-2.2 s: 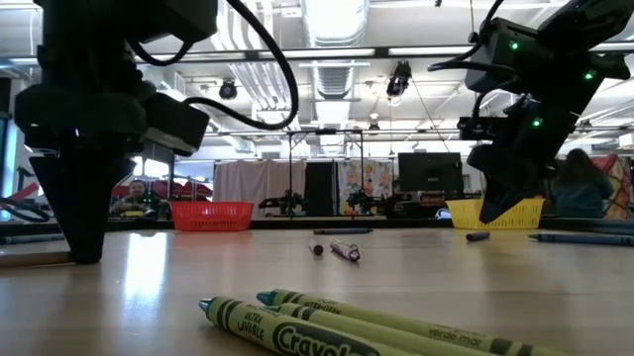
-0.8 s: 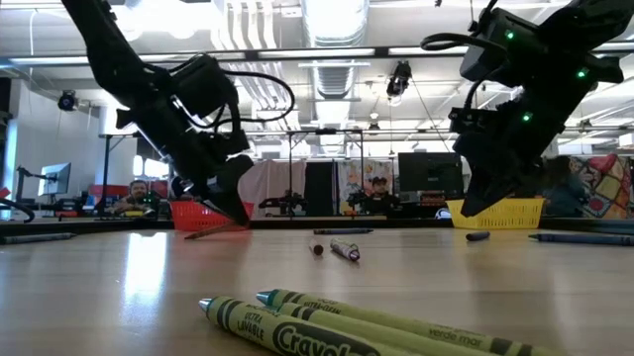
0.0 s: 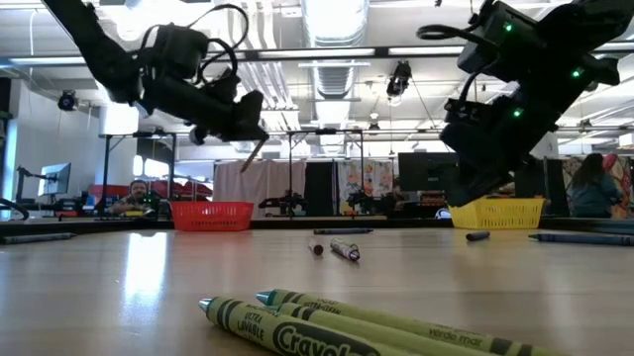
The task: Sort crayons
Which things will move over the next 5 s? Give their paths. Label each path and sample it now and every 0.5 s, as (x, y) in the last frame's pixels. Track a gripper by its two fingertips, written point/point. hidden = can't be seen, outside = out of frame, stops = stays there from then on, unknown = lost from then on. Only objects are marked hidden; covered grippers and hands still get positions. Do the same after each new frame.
orange crayon: (254, 154) (238, 175) hidden hidden hidden hidden hidden hidden hidden hidden hidden
gray crayon: (39, 238) (39, 238) (39, 238) (39, 238) (39, 238) (39, 238) (39, 238) (39, 238) (44, 238) (52, 238) (139, 211)
robot's left gripper: (267, 137)/(267, 137) (245, 171)/(245, 171) (228, 182)/(233, 181) (219, 170)/(228, 169) (168, 187)/(178, 188) (114, 216)/(123, 219) (73, 230)/(86, 235) (57, 216)/(67, 223) (39, 235)/(45, 241) (67, 235)/(68, 235) (173, 209)/(174, 209)
robot's right gripper: (450, 205)/(455, 205) (446, 199)/(450, 199) (444, 198)/(449, 198) (444, 199)/(449, 199) (443, 198)/(447, 198) stops

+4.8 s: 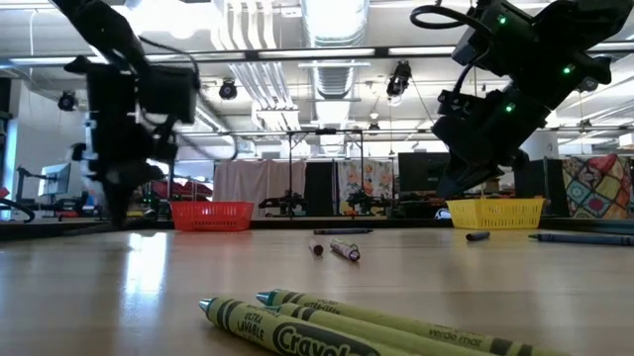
gray crayon: (97, 229) (201, 184) hidden hidden hidden hidden hidden hidden hidden hidden hidden
robot's left gripper: (116, 222)/(116, 222) (233, 180)/(233, 180) (242, 151)/(242, 151) (229, 176)/(232, 176) (214, 167)/(225, 164) (228, 153)/(233, 146) (232, 155)/(236, 147) (232, 176)/(236, 168) (230, 173)/(234, 166) (240, 170)/(244, 164) (238, 178)/(242, 174)
robot's right gripper: (440, 196)/(444, 196) (440, 197)/(444, 196) (441, 198)/(445, 198) (441, 198)/(445, 197) (438, 196)/(443, 196) (402, 182)/(405, 182) (356, 224)/(361, 219) (327, 224)/(331, 220) (352, 223)/(356, 220) (338, 222)/(342, 219) (340, 235)/(340, 235)

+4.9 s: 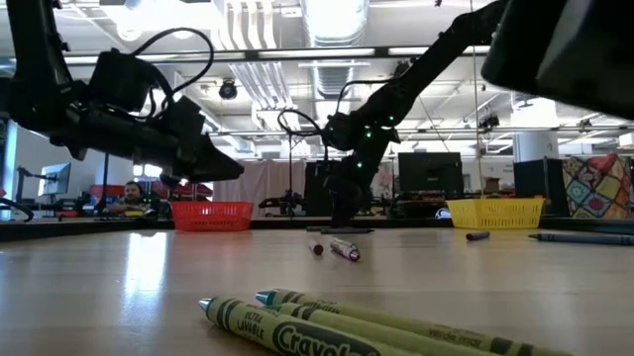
dark crayon: (330, 229) (358, 210) (414, 167) (461, 151) (486, 162) hidden hidden hidden hidden hidden hidden
green crayon: (579, 238) (579, 238) (579, 238) (579, 238) (579, 238) (579, 238) (579, 238) (579, 238) (576, 237) (565, 232) (554, 227)
robot's left gripper: (239, 177)/(243, 172) (238, 180)/(242, 175) (228, 201)/(233, 197) (246, 183)/(251, 178) (259, 169)/(264, 165) (260, 174)/(265, 171) (258, 179)/(263, 174) (264, 166)/(267, 163) stops
robot's right gripper: (339, 240)/(341, 239) (364, 209)/(364, 209) (406, 164)/(407, 164) (470, 138)/(470, 138) (490, 165)/(496, 161) (479, 159)/(486, 157) (484, 172)/(489, 171) (541, 209)/(546, 207) (588, 235)/(591, 230) (600, 247)/(601, 245) (574, 234)/(574, 234)

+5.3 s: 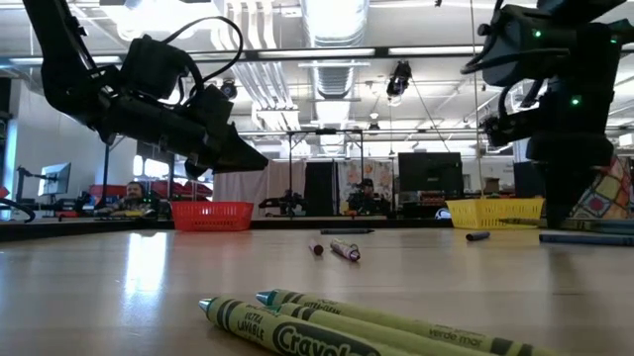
green crayon: (547, 223) (480, 186) (431, 146) (442, 154) (461, 182) (429, 180) (418, 184) (368, 194) (353, 174) (339, 153) (332, 129)
robot's left gripper: (264, 167)/(267, 164) (264, 166)/(267, 163) (264, 166)/(267, 163) (263, 169)/(266, 165) (255, 187)/(258, 184) (260, 174)/(263, 171) (229, 153)/(233, 150) (229, 169)/(232, 167) (228, 164)/(232, 161) (264, 140)/(265, 135) (295, 133)/(296, 126)
robot's right gripper: (553, 224)/(553, 224) (483, 200)/(483, 200) (429, 130)/(429, 131) (457, 160)/(457, 160) (462, 181)/(462, 181) (433, 182)/(433, 182) (416, 184)/(417, 184) (371, 195)/(371, 195) (368, 187)/(368, 188) (335, 159)/(335, 159) (331, 147)/(331, 148)

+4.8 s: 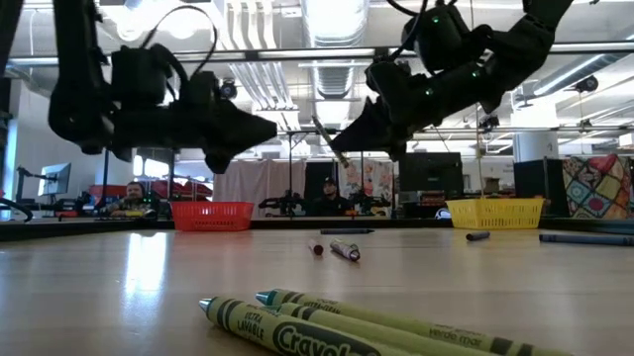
green crayon: (331, 141) (335, 110) (344, 107) (348, 108) (351, 106) (384, 112) (438, 147) (478, 182) hidden hidden hidden
robot's left gripper: (277, 133)/(277, 128) (302, 89)/(301, 82) (315, 77)/(315, 69) (336, 100)/(336, 81) (334, 86)/(333, 70) (332, 84)/(328, 63) (271, 149)/(274, 134) (265, 166)/(269, 153) (264, 168)/(268, 155) (268, 170)/(274, 156) (273, 158)/(276, 150)
robot's right gripper: (332, 148)/(332, 148) (335, 112)/(335, 113) (344, 113)/(345, 113) (347, 109)/(347, 110) (356, 106)/(356, 106) (366, 107)/(366, 107) (452, 162)/(452, 162) (482, 178)/(489, 176) (468, 168)/(480, 166) (450, 166)/(457, 167) (519, 206)/(523, 208)

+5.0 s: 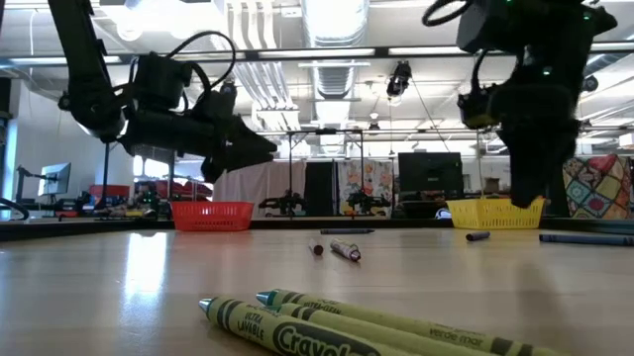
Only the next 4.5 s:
brown crayon: hidden hidden hidden hidden hidden hidden (507, 175) (399, 140) (342, 116) (333, 104)
robot's left gripper: (273, 158)/(276, 150) (289, 176)/(291, 169) (293, 149)/(294, 141) (292, 150)/(294, 142) (291, 153)/(293, 146) (291, 155)/(292, 148) (294, 147)/(295, 140) (303, 118)/(303, 111) (328, 98)/(326, 82) (335, 95)/(335, 89)
robot's right gripper: (519, 206)/(523, 208) (602, 217)/(605, 216) outside outside outside outside (551, 199)/(551, 198) (388, 139)/(388, 139) (335, 115)/(336, 115) (332, 102)/(333, 102)

